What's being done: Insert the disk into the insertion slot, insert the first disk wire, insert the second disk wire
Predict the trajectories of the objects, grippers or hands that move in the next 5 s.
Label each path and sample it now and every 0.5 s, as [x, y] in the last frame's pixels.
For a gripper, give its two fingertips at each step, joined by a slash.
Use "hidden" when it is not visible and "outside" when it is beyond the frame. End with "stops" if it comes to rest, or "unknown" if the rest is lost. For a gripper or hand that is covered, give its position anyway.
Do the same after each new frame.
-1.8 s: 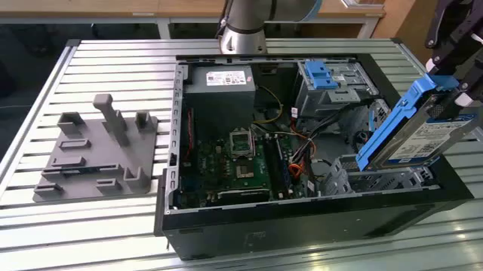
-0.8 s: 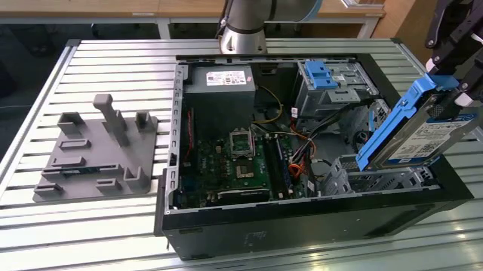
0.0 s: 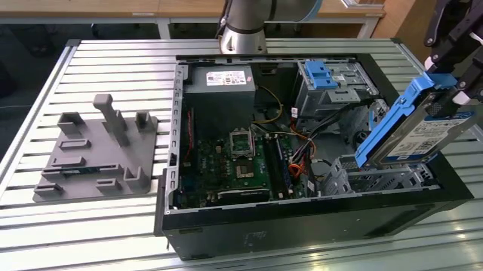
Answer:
hard disk in blue caddy: [424, 123] [423, 121] [422, 119] [421, 117] [421, 117] [420, 117] [420, 118] [418, 120] [417, 122] [415, 124] [414, 126]
gripper: [420, 93]/[434, 110] [418, 90]/[431, 107] [416, 87]/[429, 105] [416, 87]/[429, 105] [416, 87]/[429, 105] [415, 88]/[427, 105] [414, 89]/[427, 107] [412, 92]/[424, 110] [409, 95]/[421, 113] [407, 98]/[419, 115] [405, 101]/[416, 118]

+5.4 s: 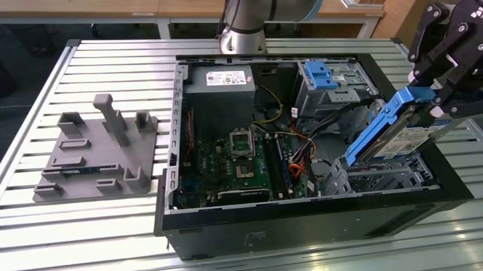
hard disk in blue caddy: [412, 127] [410, 129] [408, 131] [406, 132] [405, 133] [403, 135] [402, 136] [400, 138] [398, 140] [389, 149] [380, 157]
gripper: [403, 103]/[414, 120] [401, 106]/[412, 123] [398, 107]/[409, 125] [397, 110]/[407, 127] [395, 112]/[405, 129] [393, 115]/[403, 132] [390, 118]/[400, 135] [388, 121]/[398, 138] [386, 124]/[395, 141] [383, 128]/[392, 145] [379, 132]/[388, 149]

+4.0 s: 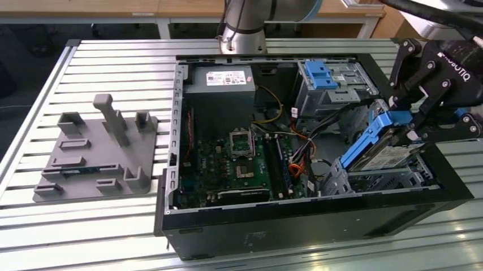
hard disk in blue caddy: [398, 140] [389, 149] [380, 157] [371, 166] [362, 174] stops
gripper: [386, 124]/[395, 141] [383, 128]/[392, 145] [379, 132]/[388, 149] [377, 135]/[386, 152] [375, 131]/[389, 157] [375, 130]/[389, 158] [374, 130]/[389, 158] [374, 130]/[389, 158] [375, 129]/[390, 157] [377, 126]/[391, 153] [379, 123]/[393, 149]

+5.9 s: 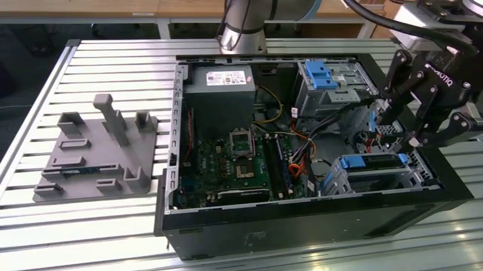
gripper: [384, 126]/[400, 150] [390, 126]/[407, 150] [394, 126]/[411, 150] [391, 123]/[407, 146] [392, 126]/[408, 148] [392, 128]/[408, 150] [389, 128]/[404, 149] [389, 126]/[404, 147] [389, 131]/[399, 145] [386, 131]/[394, 142] [385, 131]/[393, 141]

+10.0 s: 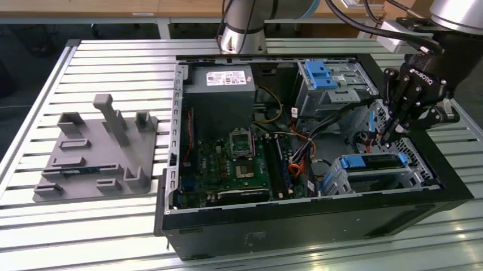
gripper: [387, 137]/[389, 140] [388, 141]/[391, 144] [389, 144]/[391, 147] [389, 144]/[391, 147] [388, 144]/[390, 147] [388, 143]/[390, 146] [388, 144]/[390, 147] [389, 146]/[391, 149] stops

